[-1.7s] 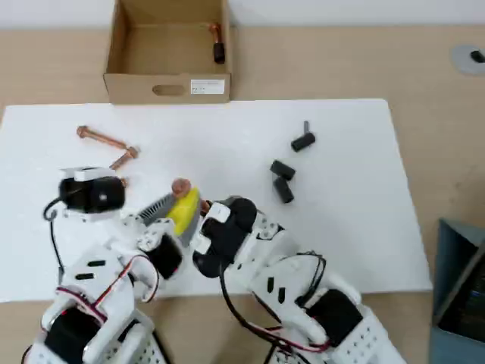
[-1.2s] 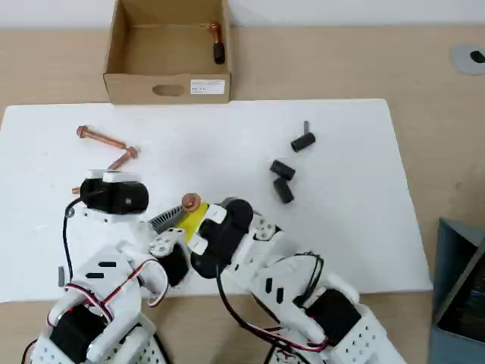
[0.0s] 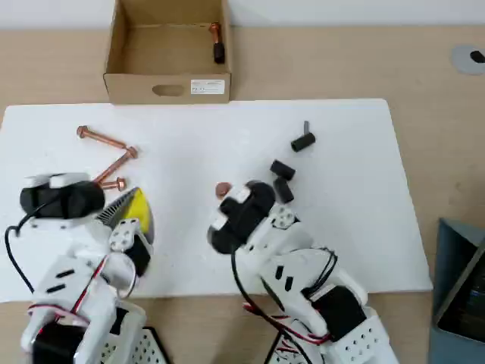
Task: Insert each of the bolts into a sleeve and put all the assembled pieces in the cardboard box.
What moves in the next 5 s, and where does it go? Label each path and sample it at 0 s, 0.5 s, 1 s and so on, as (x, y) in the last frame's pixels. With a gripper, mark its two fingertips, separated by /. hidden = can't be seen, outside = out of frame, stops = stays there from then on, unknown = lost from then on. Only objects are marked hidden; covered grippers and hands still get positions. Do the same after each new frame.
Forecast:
copper bolt: (234, 205) hidden hidden hidden hidden hidden hidden hidden (209, 53) stops
left gripper: (135, 189)/(139, 189) (126, 201)/(130, 201) (116, 213)/(121, 213) (111, 220)/(115, 220) stops
right gripper: (227, 208)/(240, 196) (225, 149)/(238, 139) (223, 90)/(235, 82) (212, 55)/(225, 47) (198, 59)/(210, 52) (197, 61)/(215, 39) (192, 52)/(208, 29) (222, 63)/(238, 44) (252, 74)/(268, 59) (272, 135)/(289, 123) (279, 177)/(297, 167)

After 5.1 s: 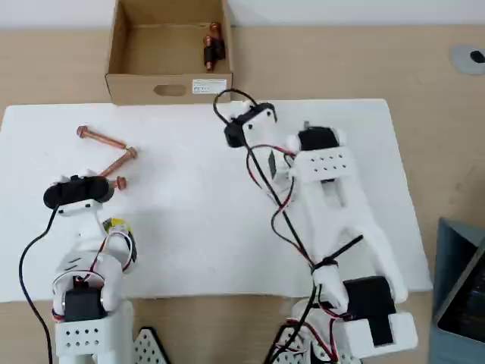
black sleeve: hidden hidden hidden hidden hidden hidden (317, 193) (359, 203) (370, 206) (374, 206) (377, 207)
left gripper: (111, 220)/(115, 220) (111, 220)/(115, 220) (111, 220)/(115, 220) (111, 220)/(115, 220) (111, 220)/(115, 220) (111, 220)/(115, 220) (108, 215)/(112, 215) (95, 184)/(100, 184) (89, 155)/(94, 156) (83, 145)/(89, 145) (78, 135)/(83, 134)
right gripper: (280, 184)/(299, 174) (278, 191)/(297, 181) (276, 195)/(296, 185) (276, 194)/(291, 187) (281, 170)/(295, 164) (290, 165)/(304, 157) (311, 197)/(327, 188) (352, 204)/(371, 202) (363, 206)/(381, 206) (366, 206)/(385, 207) (370, 206)/(388, 209)

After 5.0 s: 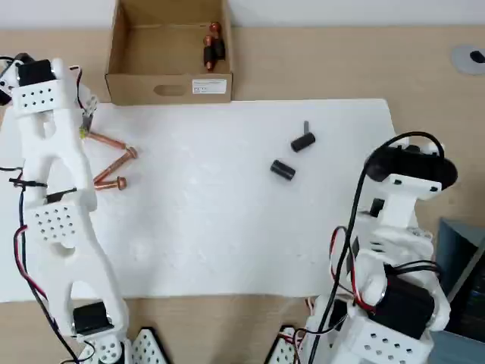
copper bolt: (102, 138) (102, 138) (102, 138) (101, 138) (98, 132) (104, 82) (113, 47) (106, 74) (105, 147) (115, 186) (125, 178)
black sleeve: (377, 207) (377, 200) (377, 200) (377, 200) (379, 199) (388, 195) (390, 202) (385, 203) (362, 199) (338, 195) hidden
left gripper: (78, 135)/(83, 134) (81, 140)/(92, 121) (83, 142)/(92, 124) (86, 140)/(92, 130) (85, 130)/(91, 122) (88, 71)/(96, 64) (93, 17)/(107, 10) (83, 48)/(101, 38) (84, 122)/(102, 113) (96, 166)/(113, 158) (104, 163)/(121, 154)
right gripper: (370, 206)/(388, 209) (370, 199)/(388, 202) (370, 199)/(388, 202) (370, 199)/(388, 202) (372, 198)/(390, 200) (379, 193)/(398, 196) (381, 198)/(401, 200) (377, 198)/(396, 200) (354, 197)/(373, 196) (311, 195)/(329, 189) (265, 192)/(281, 182)

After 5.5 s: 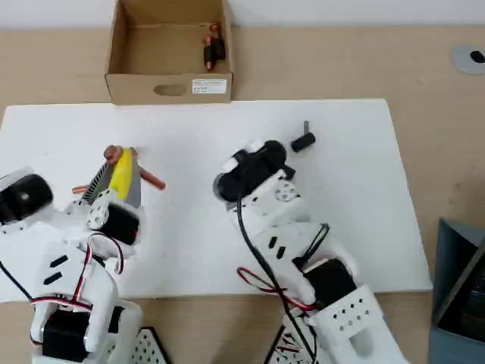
copper bolt: (136, 169) (145, 171) (153, 173) (162, 176) (167, 180) (173, 185) (186, 198) (198, 209) (202, 209) (213, 211) (244, 192)
black sleeve: hidden hidden hidden (200, 205) (200, 206) (201, 206) (203, 206) (207, 205) (211, 205) (216, 206) (241, 189)
left gripper: (111, 159)/(130, 149) (120, 160)/(138, 150) (129, 161)/(146, 152) (137, 163)/(154, 153) (143, 166)/(161, 157) (149, 169)/(167, 160) (163, 184)/(181, 177) (176, 198)/(195, 192) (180, 195)/(201, 191) (173, 189)/(197, 191) (131, 184)/(139, 184)
right gripper: (219, 190)/(233, 176) (210, 198)/(223, 182) (201, 206)/(213, 189) (193, 212)/(205, 194) (194, 213)/(206, 195) (194, 214)/(206, 196) (197, 213)/(208, 195) (200, 212)/(211, 193) (203, 212)/(214, 194) (208, 211)/(221, 195) (234, 194)/(248, 182)

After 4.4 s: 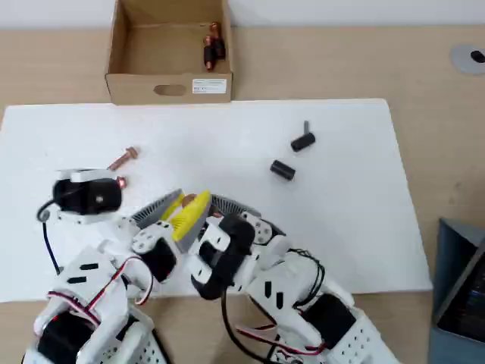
copper bolt: (207, 215) (238, 196) (281, 183) (295, 171) hidden hidden hidden hidden hidden (199, 56) (199, 56)
black sleeve: (211, 210) (236, 192) hidden hidden hidden hidden hidden hidden hidden (204, 67) (204, 67)
left gripper: (182, 190)/(209, 192) (140, 185)/(151, 185) (118, 197)/(122, 197) (116, 211)/(121, 211) stops
right gripper: (203, 215)/(215, 197) (229, 197)/(243, 184) (272, 184)/(288, 175) (281, 155)/(297, 146) (260, 75)/(276, 67) (234, 52)/(248, 45) (203, 59)/(216, 51) (195, 59)/(208, 30) (199, 58)/(217, 34) (221, 69)/(238, 51) (256, 86)/(275, 71)

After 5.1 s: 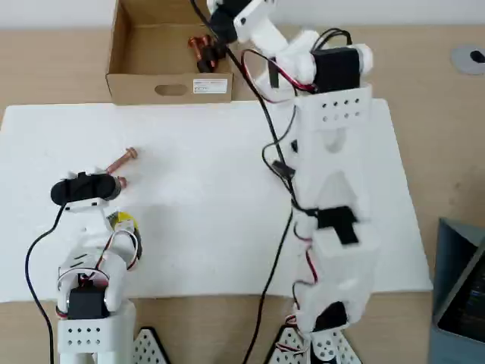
black sleeve: (283, 170) (283, 170) hidden hidden hidden hidden (299, 145) (322, 162) (345, 179) (363, 192) (364, 191)
left gripper: (117, 213)/(122, 213) (117, 213)/(122, 213) (117, 213)/(122, 213) (117, 213)/(122, 213) (117, 213)/(122, 213) (116, 212)/(121, 212) (115, 212)/(120, 212) (110, 190)/(115, 190) (105, 168)/(111, 168) (103, 150)/(109, 150) (112, 149)/(119, 149)
right gripper: (264, 89)/(283, 75) (274, 149)/(292, 136) (277, 170)/(292, 154) (278, 176)/(289, 160) (282, 168)/(291, 156) (289, 160)/(300, 148) (295, 151)/(308, 140) (317, 168)/(331, 156) (340, 185)/(353, 173) (358, 198)/(372, 186) (359, 197)/(373, 185)

